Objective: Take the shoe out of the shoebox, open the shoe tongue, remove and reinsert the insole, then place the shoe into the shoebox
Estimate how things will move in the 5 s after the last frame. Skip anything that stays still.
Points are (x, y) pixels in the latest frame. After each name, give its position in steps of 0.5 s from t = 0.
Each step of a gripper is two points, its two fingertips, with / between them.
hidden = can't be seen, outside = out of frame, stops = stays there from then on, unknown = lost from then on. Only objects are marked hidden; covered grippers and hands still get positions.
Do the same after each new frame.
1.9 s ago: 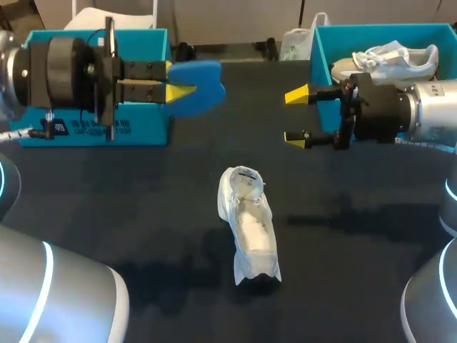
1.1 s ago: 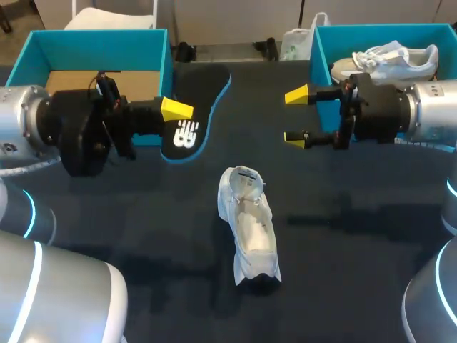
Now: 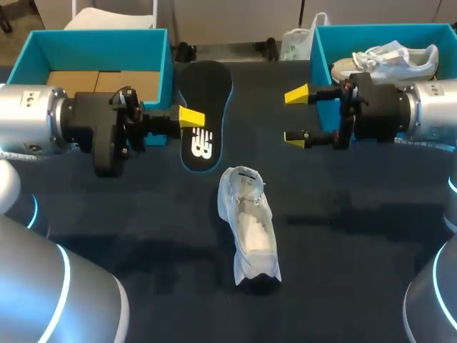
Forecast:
black and blue insole: (205, 115) (205, 118) (224, 124) (228, 132) (231, 135) (234, 137) stops
robot's left gripper: (204, 122)/(204, 124) (207, 126)/(207, 128) (228, 135)/(227, 136) (231, 136)/(231, 137) (237, 144)/(236, 145) (240, 146)/(239, 147) (240, 145)/(240, 146) (240, 145)/(240, 146) (240, 145)/(240, 146) (240, 145)/(240, 146) (213, 131)/(203, 150)
robot's right gripper: (285, 102)/(284, 136) (285, 102)/(285, 136) (281, 104)/(282, 137) (274, 105)/(277, 138) (260, 111)/(265, 143) (243, 117)/(251, 147) (239, 123)/(244, 138) (235, 126)/(238, 134) (236, 127)/(237, 132) (236, 129)/(237, 130) (239, 139)/(239, 141)

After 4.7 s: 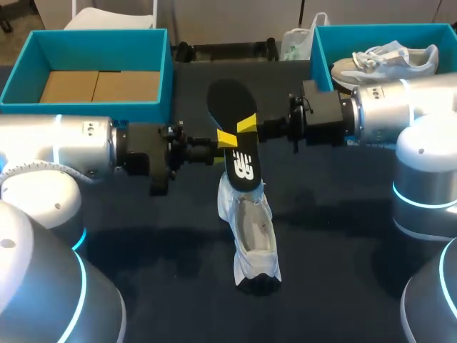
black and blue insole: (236, 134) (236, 141) (237, 146) stops
robot's left gripper: (236, 143)/(234, 151) (201, 117)/(188, 141) (192, 108)/(176, 129) (189, 86)/(160, 107) (218, 81)/(180, 97) (248, 71)/(206, 84) (263, 60)/(219, 68) (254, 55)/(209, 62) (222, 69)/(181, 88) (205, 66)/(175, 97) (191, 69)/(174, 108)
robot's right gripper: (237, 131)/(238, 132) (240, 143)/(240, 144) stops

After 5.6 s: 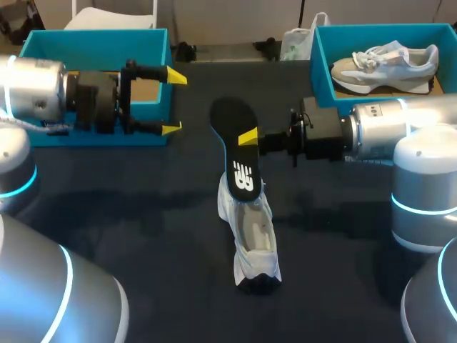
black and blue insole: (237, 146) (237, 146) (237, 146) (237, 146) (237, 146) (237, 146) (237, 145) (238, 145) (224, 151) (205, 159) (193, 165)
robot's left gripper: (186, 84)/(181, 123) (188, 93)/(189, 132) (208, 105)/(208, 141) (220, 116)/(219, 141) (231, 120)/(229, 136) (235, 124)/(234, 135) (237, 127)/(236, 134) (239, 129)/(239, 131) (233, 134)/(233, 136) (207, 142)/(206, 144) (191, 142)/(191, 144)
robot's right gripper: (239, 143)/(239, 145) (239, 143)/(239, 145) (239, 143)/(239, 145) (239, 143)/(239, 145) (239, 143)/(239, 145) (239, 143)/(239, 145) (239, 143)/(239, 145) (239, 143)/(239, 145) (246, 133)/(252, 149) (256, 132)/(264, 151) (270, 144)/(274, 145)

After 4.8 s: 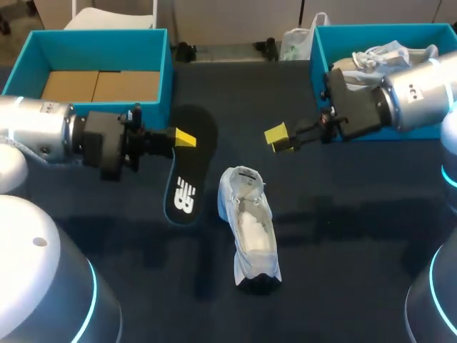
black and blue insole: (191, 164) (196, 166) (198, 178) (191, 212) (191, 222) (206, 236) (221, 244) (237, 246) (246, 245) (252, 242) (257, 237)
robot's left gripper: (195, 144)/(194, 147) (201, 146)/(201, 149) (203, 157)/(203, 159) (198, 190)/(198, 193) (202, 205)/(202, 208) (217, 221)/(217, 224) (233, 235)/(233, 239) (245, 241)/(245, 245) (253, 242)/(253, 245) (258, 236)/(258, 239) (263, 235)/(263, 238)
robot's right gripper: (267, 141)/(273, 148) (280, 154)/(287, 149) (293, 161)/(307, 149) (300, 210)/(311, 185) (302, 229)/(311, 200) (299, 259)/(308, 229) (298, 271)/(302, 235) (292, 267)/(295, 231) (289, 262)/(290, 225) stops

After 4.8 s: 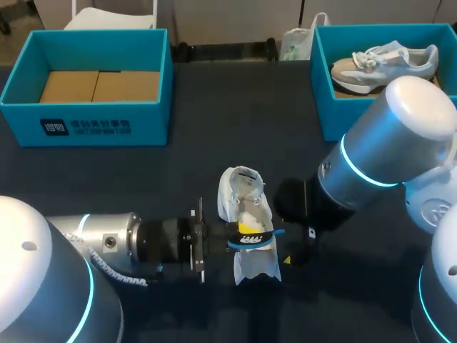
black and blue insole: (255, 239) (260, 235) (261, 234) (262, 232) (263, 231) (262, 233) (263, 232) (264, 231) (261, 231) (258, 239) (259, 239)

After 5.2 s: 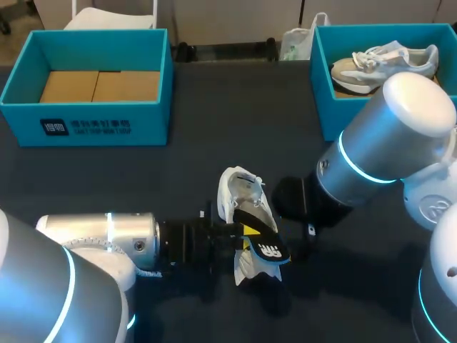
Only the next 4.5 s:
black and blue insole: (260, 237) (261, 237) (262, 237) (265, 235) (261, 229) (259, 225) (259, 224) (258, 223) (257, 222) (255, 220)
robot's left gripper: (258, 235)/(258, 237) (258, 230)/(258, 238) (262, 229)/(262, 242) (271, 233)/(271, 237) (264, 232)/(264, 234) (265, 225)/(265, 233) (268, 231)/(268, 237) (266, 234)/(265, 236) (265, 229)/(265, 231) (265, 228)/(265, 236)

